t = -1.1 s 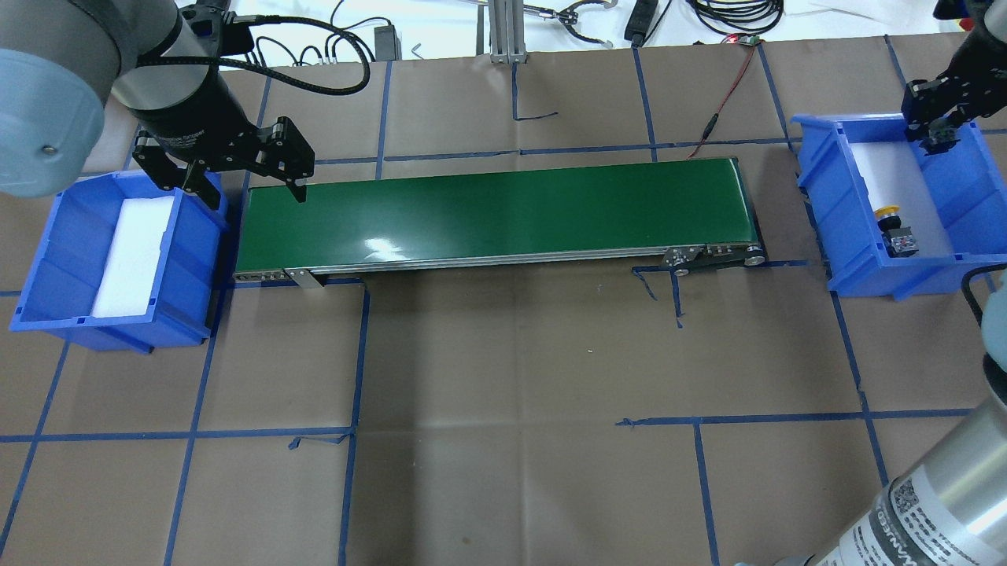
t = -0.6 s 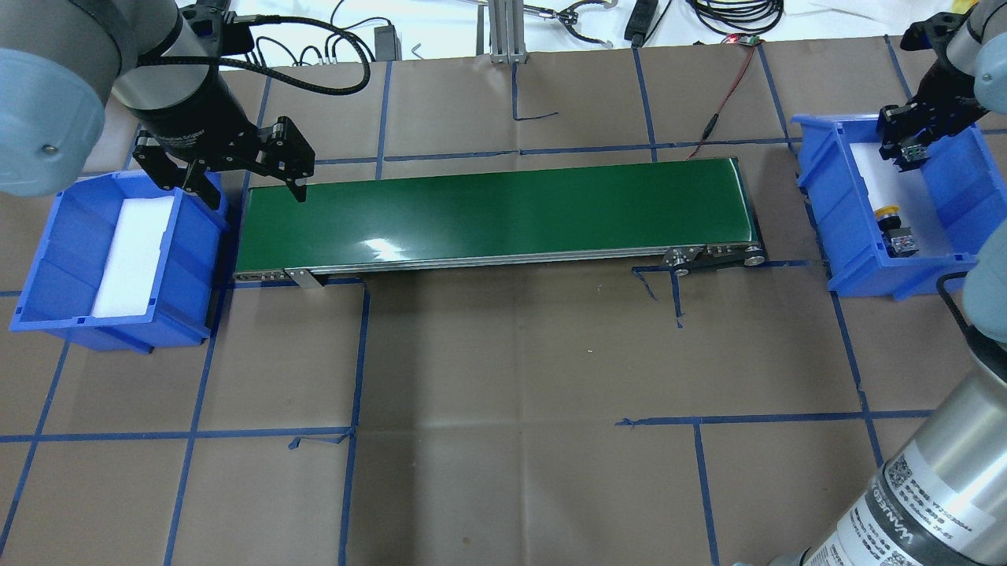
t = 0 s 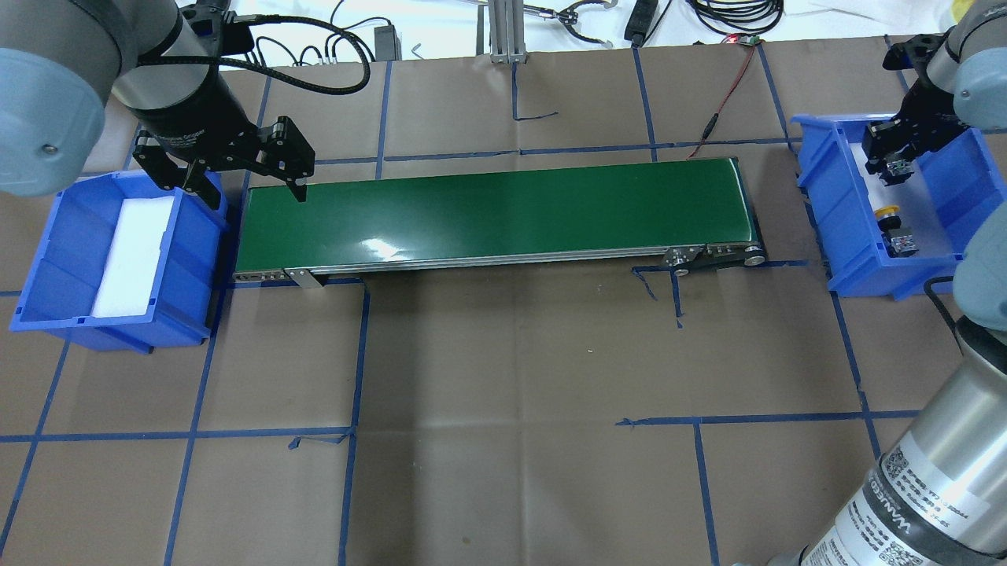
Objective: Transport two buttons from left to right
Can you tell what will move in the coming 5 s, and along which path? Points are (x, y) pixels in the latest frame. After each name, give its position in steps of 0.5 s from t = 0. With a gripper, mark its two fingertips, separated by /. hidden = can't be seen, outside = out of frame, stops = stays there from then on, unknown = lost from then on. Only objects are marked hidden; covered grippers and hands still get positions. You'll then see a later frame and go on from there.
robot's right gripper: (877, 165)/(903, 162) (867, 166)/(893, 163) (863, 166)/(888, 163) (861, 162)/(895, 158) (863, 150)/(909, 144) (878, 123)/(940, 115) (818, 71)/(883, 72) (680, 103)/(753, 106) (653, 181)/(734, 182) (661, 182)/(744, 183) (670, 185)/(755, 184)

